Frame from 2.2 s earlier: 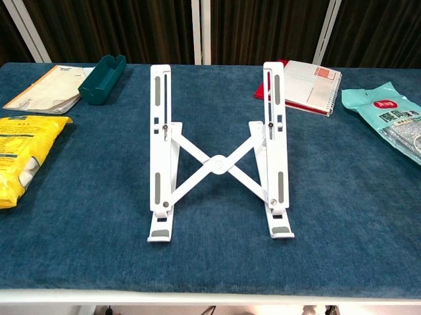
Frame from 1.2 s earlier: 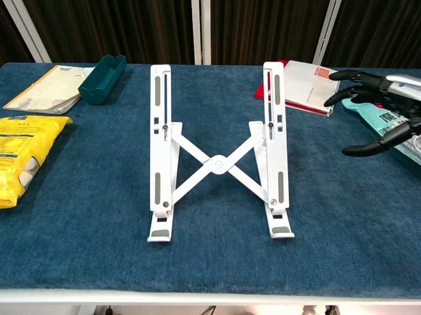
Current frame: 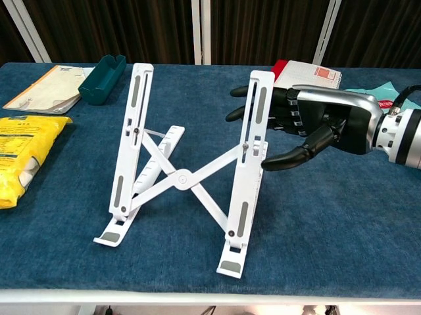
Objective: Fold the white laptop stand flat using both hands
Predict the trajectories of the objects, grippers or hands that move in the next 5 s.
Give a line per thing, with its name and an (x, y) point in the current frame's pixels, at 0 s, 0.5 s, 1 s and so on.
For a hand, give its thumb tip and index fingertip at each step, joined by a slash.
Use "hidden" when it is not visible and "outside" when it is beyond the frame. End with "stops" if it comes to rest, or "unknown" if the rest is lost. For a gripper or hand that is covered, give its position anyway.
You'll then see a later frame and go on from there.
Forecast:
white laptop stand: (188, 171) (172, 164) (175, 185) (174, 189) (174, 189) (175, 189) (179, 187) stops
left robot hand: outside outside (31, 173)/(84, 93) (31, 173)/(83, 97) (46, 146)/(101, 59) (70, 151)/(132, 68) (86, 145)/(149, 58) (99, 163)/(164, 76) (107, 200)/(166, 131) (103, 212)/(154, 149) (108, 197)/(145, 140)
right robot hand: (262, 165)/(230, 93) (222, 156)/(176, 64) (244, 225)/(166, 99) (268, 265)/(170, 117) (275, 257)/(181, 117) (273, 257)/(183, 122) (277, 263)/(187, 127) (278, 255)/(192, 124) (278, 249)/(196, 123) (277, 246)/(196, 123) (276, 244)/(196, 123)

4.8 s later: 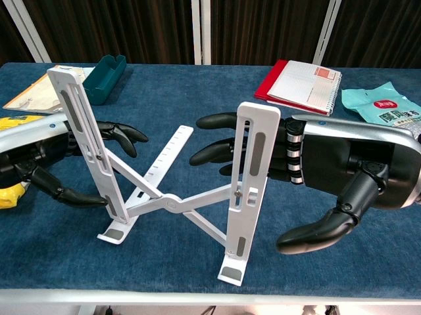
left robot hand: (107, 201)/(148, 139) (109, 190)/(141, 142) (112, 188)/(145, 148) (103, 185)/(134, 147) (102, 184)/(134, 145) (89, 192)/(122, 131) (95, 198)/(125, 138) (98, 199)/(127, 141) (99, 199)/(129, 142) (76, 182)/(105, 119) (36, 158)/(63, 85)
right robot hand: (276, 245)/(196, 123) (276, 243)/(195, 123) (279, 244)/(197, 122) (280, 248)/(196, 123) (278, 243)/(199, 120) (278, 249)/(207, 131) (280, 179)/(222, 130) (268, 176)/(227, 163) (266, 190)/(228, 177) (243, 192)/(214, 150) (217, 148)/(209, 88)

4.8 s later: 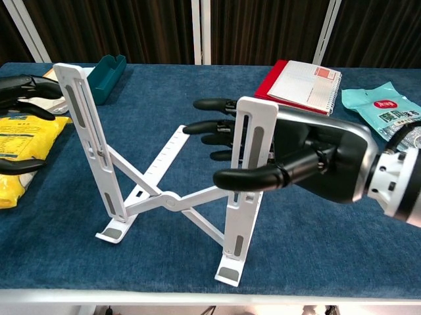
white laptop stand: (178, 184) (188, 173) (193, 183) (196, 192) (196, 192) (196, 192) (196, 192) (194, 189) (196, 187) (200, 189) (202, 192)
left robot hand: (45, 163)/(71, 91) (23, 150)/(50, 77) (41, 141)/(74, 74) (68, 135)/(105, 74) (123, 141)/(160, 86) (143, 152)/(181, 99) (147, 156)/(183, 103) (147, 155)/(185, 108) (158, 157)/(194, 115) (174, 162)/(209, 122) (155, 148)/(183, 94)
right robot hand: (214, 178)/(193, 104) (222, 103)/(233, 64) (274, 116)/(268, 72) (308, 142)/(292, 98) (278, 204)/(277, 177) (274, 212)/(272, 189) (268, 213)/(270, 192) (260, 205)/(263, 186) (247, 198)/(254, 179) (238, 195)/(247, 176) (244, 205)/(210, 166)

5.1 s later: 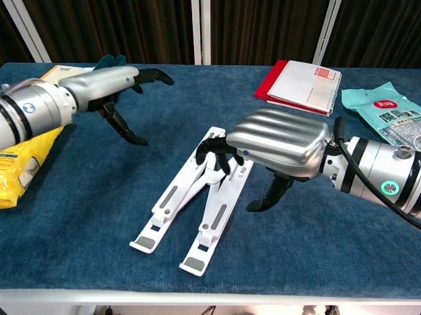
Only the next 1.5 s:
left robot hand: (147, 143)/(173, 83) (66, 128)/(84, 59) (42, 127)/(57, 57) (31, 124)/(43, 53)
right robot hand: (247, 209)/(199, 163) (248, 199)/(173, 163) (240, 200)/(164, 168) (230, 188)/(184, 165)

